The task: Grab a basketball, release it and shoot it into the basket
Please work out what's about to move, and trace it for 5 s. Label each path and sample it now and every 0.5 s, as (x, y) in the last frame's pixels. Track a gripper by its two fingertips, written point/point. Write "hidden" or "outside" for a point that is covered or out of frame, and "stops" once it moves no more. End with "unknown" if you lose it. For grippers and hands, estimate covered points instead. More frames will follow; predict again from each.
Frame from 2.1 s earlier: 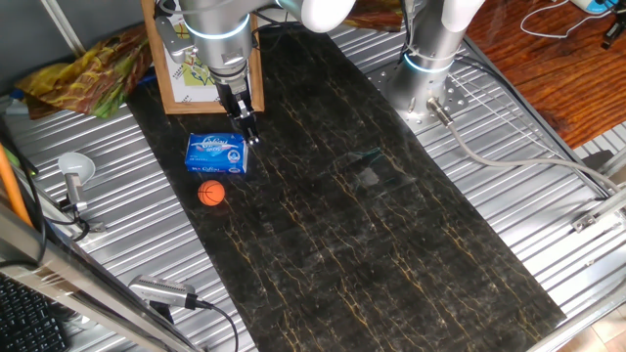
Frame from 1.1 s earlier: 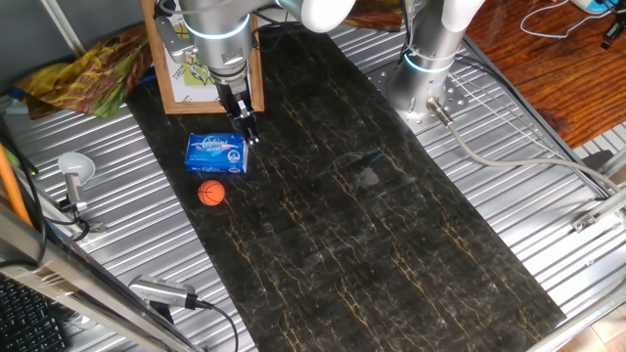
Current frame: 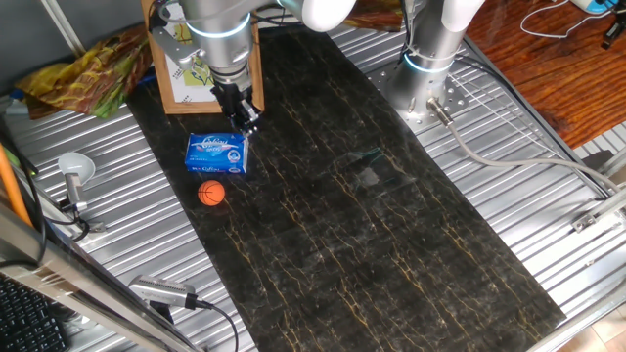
gripper: (246, 134)/(237, 126) (241, 130)/(241, 130) (223, 148)/(223, 148) (213, 171)/(210, 170) (213, 189)/(200, 182) (211, 196)/(198, 188) (213, 198)/(194, 187) (213, 197)/(193, 186) (214, 197)/(194, 186) (213, 198)/(193, 187) (211, 202)/(191, 192)

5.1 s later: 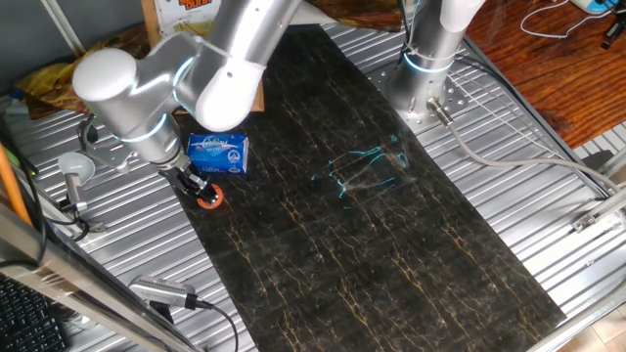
small orange basketball: (209, 196) (211, 194) (212, 193) (214, 192) (214, 191) (213, 190) (210, 174) (206, 148) (202, 145) stops
gripper: (210, 203)/(191, 193) (210, 205)/(192, 195) (215, 200)/(196, 191) (216, 202)/(197, 193) (217, 202)/(200, 193) (216, 201)/(202, 193) (210, 188)/(194, 180) (208, 155)/(191, 149) stops

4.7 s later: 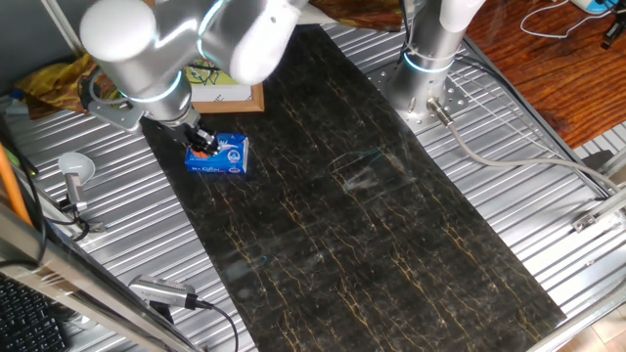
small orange basketball: (202, 146) (201, 145) (201, 145) (193, 116) (184, 80) (175, 42) (184, 20) (193, 24) (195, 33) (197, 44) (201, 86)
gripper: (209, 153)/(191, 145) (208, 154)/(190, 145) (208, 153)/(189, 146) (202, 145)/(183, 138) (193, 106)/(173, 99) (186, 55)/(166, 49) (188, 29)/(168, 23) (198, 29)/(178, 23) (203, 38)/(184, 32) (204, 43)/(185, 37) (204, 43)/(186, 37)

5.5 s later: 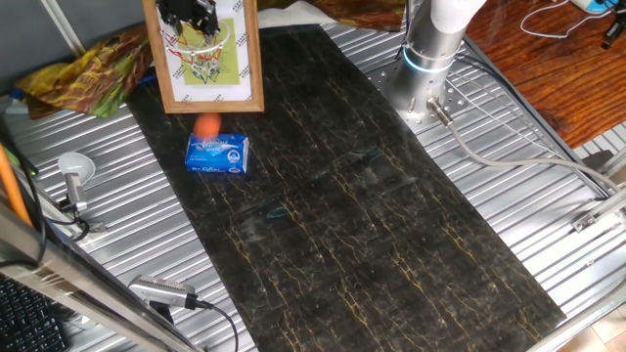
gripper: (207, 43)/(182, 36) (209, 43)/(185, 35) (208, 50)/(201, 47) (211, 51)/(211, 51) (212, 70)/(212, 70) (203, 90)/(203, 90) (200, 112)/(200, 112) (197, 118)/(197, 118) (201, 126)/(201, 126) (204, 134)/(204, 134) (205, 134)/(205, 134)

